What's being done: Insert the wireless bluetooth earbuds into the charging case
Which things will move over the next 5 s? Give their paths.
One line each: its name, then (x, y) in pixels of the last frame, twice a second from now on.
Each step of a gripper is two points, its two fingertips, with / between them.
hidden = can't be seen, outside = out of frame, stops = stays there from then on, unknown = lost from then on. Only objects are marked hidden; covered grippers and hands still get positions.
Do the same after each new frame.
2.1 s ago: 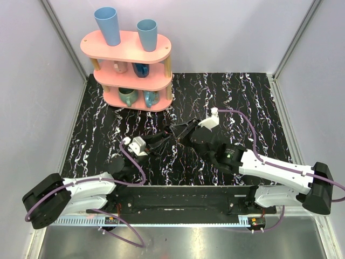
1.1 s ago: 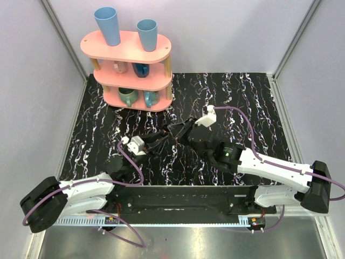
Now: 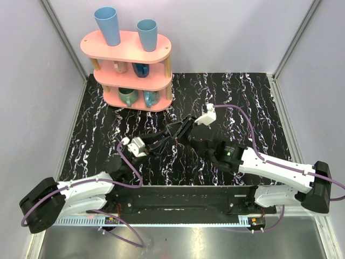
black charging case: (169, 129) (168, 128) (164, 125) (157, 123) (156, 125) (159, 130) (160, 133) stops
left gripper: (167, 132)/(170, 137) (165, 130)/(170, 135) (161, 128)/(166, 133) (153, 127)/(159, 131) (152, 129)/(158, 133) (156, 133)/(161, 138) (158, 136)/(163, 140) stops
right gripper: (166, 125)/(167, 127) (169, 126)/(171, 128) (179, 130)/(181, 133) (194, 134)/(196, 139) (189, 137)/(191, 141) (178, 133)/(178, 136) (168, 132)/(168, 134) (160, 135)/(161, 137) stops

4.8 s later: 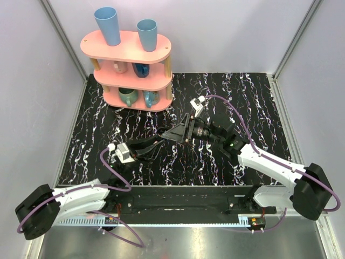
black charging case: (162, 132) (157, 131) (148, 130) (144, 129) (143, 129) (141, 128) (141, 128) (141, 128) (142, 128) (144, 129) (148, 129)
left gripper: (159, 135)/(164, 140) (154, 134)/(159, 138) (144, 132)/(151, 136) (141, 132)/(148, 135) (140, 132)/(147, 135) (137, 132)/(145, 135) (137, 132)/(145, 135) (137, 132)/(145, 135) (138, 132)/(146, 135) (141, 133)/(148, 135) (144, 133)/(151, 136)
right gripper: (162, 134)/(162, 137) (169, 142)/(170, 145) (180, 155)/(184, 158) (180, 164)/(185, 169) (174, 170)/(178, 175) (172, 170)/(176, 177) (172, 170)/(176, 177) (172, 170)/(176, 176) (172, 171)/(175, 175) (175, 157)/(177, 160) (179, 136)/(180, 138)

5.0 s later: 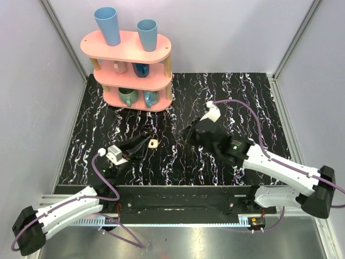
black charging case: (148, 129) (154, 130) (160, 131) (160, 131) (160, 131) (160, 131) (161, 131) (161, 130) stops
left gripper: (144, 133)/(151, 136) (151, 134)/(158, 137) (157, 135)/(163, 139) (157, 135)/(163, 138) (157, 135)/(163, 138) (157, 134)/(163, 138) (158, 134)/(164, 138) (158, 133)/(164, 137) stops
right gripper: (180, 133)/(181, 135) (170, 127)/(171, 129) (163, 122)/(164, 124) (162, 124)/(163, 125) (161, 125)/(162, 127) (160, 127)/(161, 128) (161, 127)/(162, 128) stops

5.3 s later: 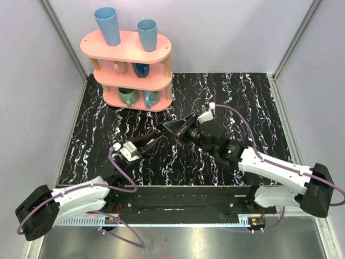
black charging case: (161, 127) (162, 127) (163, 126) (161, 125) (152, 123) (139, 121) (143, 123) (139, 124) (135, 125) (132, 125) (131, 125)
left gripper: (157, 131)/(163, 135) (159, 130)/(165, 134) (161, 130)/(167, 134) (157, 129)/(164, 133) (148, 127)/(156, 131) (135, 126)/(144, 129) (138, 127)/(147, 130) (134, 128)/(143, 131) (131, 129)/(139, 132) (128, 130)/(136, 132) (127, 130)/(135, 132)
right gripper: (162, 124)/(163, 125) (165, 125)/(166, 127) (168, 127)/(169, 129) (172, 129)/(173, 131) (184, 131)/(186, 134) (181, 133)/(184, 138) (176, 135)/(179, 139) (165, 124)/(168, 129) (157, 121)/(160, 126) (150, 123)/(155, 129) (150, 124)/(155, 128)

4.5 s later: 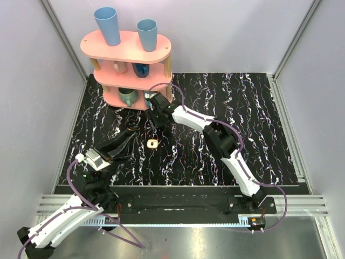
black charging case: (132, 125) (131, 125) (132, 125) (132, 125) (135, 125) (140, 123) (146, 123) (153, 127) (156, 128) (139, 127) (141, 127)
left gripper: (128, 130)/(136, 132) (127, 130)/(135, 132) (127, 130)/(136, 132) (128, 130)/(136, 132) (131, 130)/(139, 132) (136, 127)/(144, 130) (142, 127)/(150, 131) (149, 130)/(156, 135) (152, 132)/(159, 136) (134, 132)/(143, 135) (136, 131)/(145, 134)
right gripper: (149, 124)/(154, 129) (150, 124)/(155, 128) (149, 123)/(154, 127) (151, 124)/(153, 127) (162, 119)/(164, 121) (178, 109)/(180, 111) (173, 112)/(174, 113) (162, 117)/(163, 118) (158, 120)/(160, 121) (190, 132)/(192, 135) (190, 141)/(192, 144)

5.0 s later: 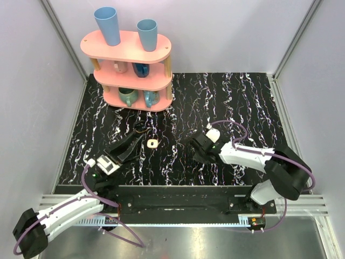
black charging case: (141, 127) (143, 127) (145, 128) (148, 128) (150, 127) stops
left gripper: (136, 131)/(145, 134) (138, 132)/(146, 135) (140, 132)/(148, 135) (144, 132)/(151, 135) (146, 132)/(153, 135) stops
right gripper: (190, 141)/(192, 145) (178, 138)/(180, 141) (167, 135)/(168, 137) (159, 134)/(160, 136) (154, 134)/(155, 137) (154, 134)/(155, 137) (153, 131)/(154, 134) (153, 129)/(153, 132) (152, 127)/(153, 130) stops

